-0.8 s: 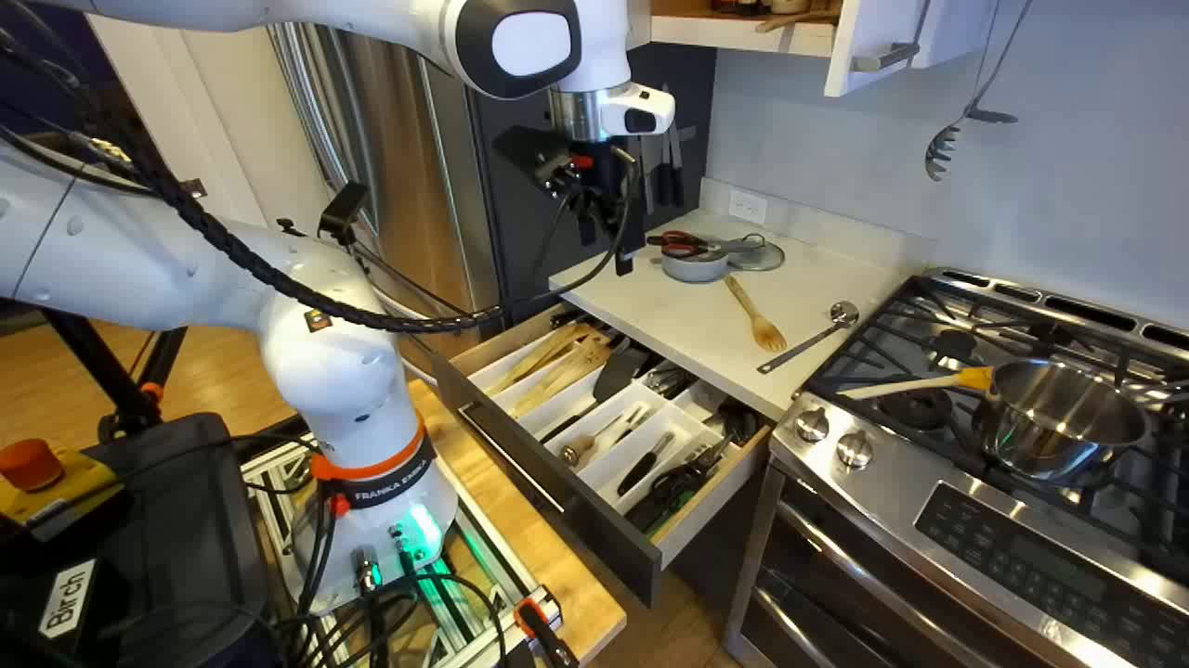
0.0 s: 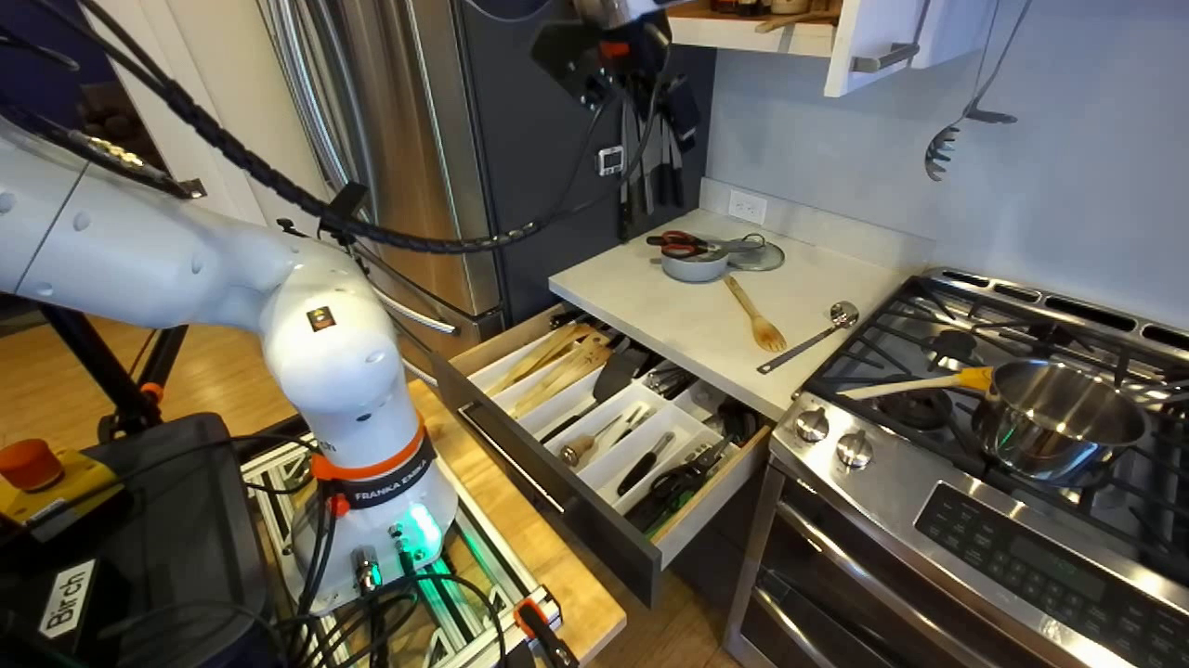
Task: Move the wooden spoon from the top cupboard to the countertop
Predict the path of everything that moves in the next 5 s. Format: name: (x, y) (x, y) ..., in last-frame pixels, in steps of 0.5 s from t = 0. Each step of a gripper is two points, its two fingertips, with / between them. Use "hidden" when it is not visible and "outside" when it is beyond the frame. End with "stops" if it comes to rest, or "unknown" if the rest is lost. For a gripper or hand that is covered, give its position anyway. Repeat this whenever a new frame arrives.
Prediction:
gripper: (688, 153)/(652, 126) outside outside outside (786, 11)/(740, 3) (808, 3)/outside (774, 5)/(729, 4) (778, 17)/(736, 16) (786, 27)/(746, 25) (783, 31)/(762, 30) (786, 12)/(774, 11)

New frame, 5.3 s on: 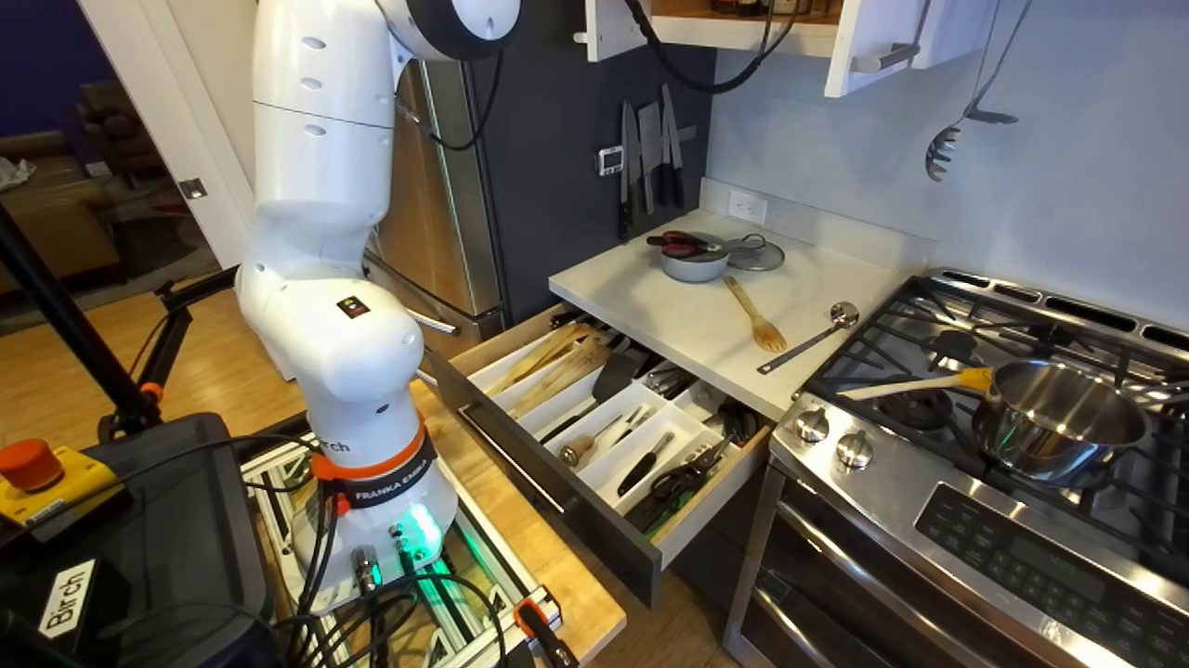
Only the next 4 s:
wooden spoon: hidden hidden hidden (721, 18) (655, 142) (640, 242) (655, 299) (703, 280) (752, 244)
gripper: outside outside outside (674, 37)/(662, 35) (590, 163)/(581, 157) (599, 249)/(592, 242) (600, 297)/(594, 290) (647, 278)/(640, 271) (723, 238)/(714, 233)

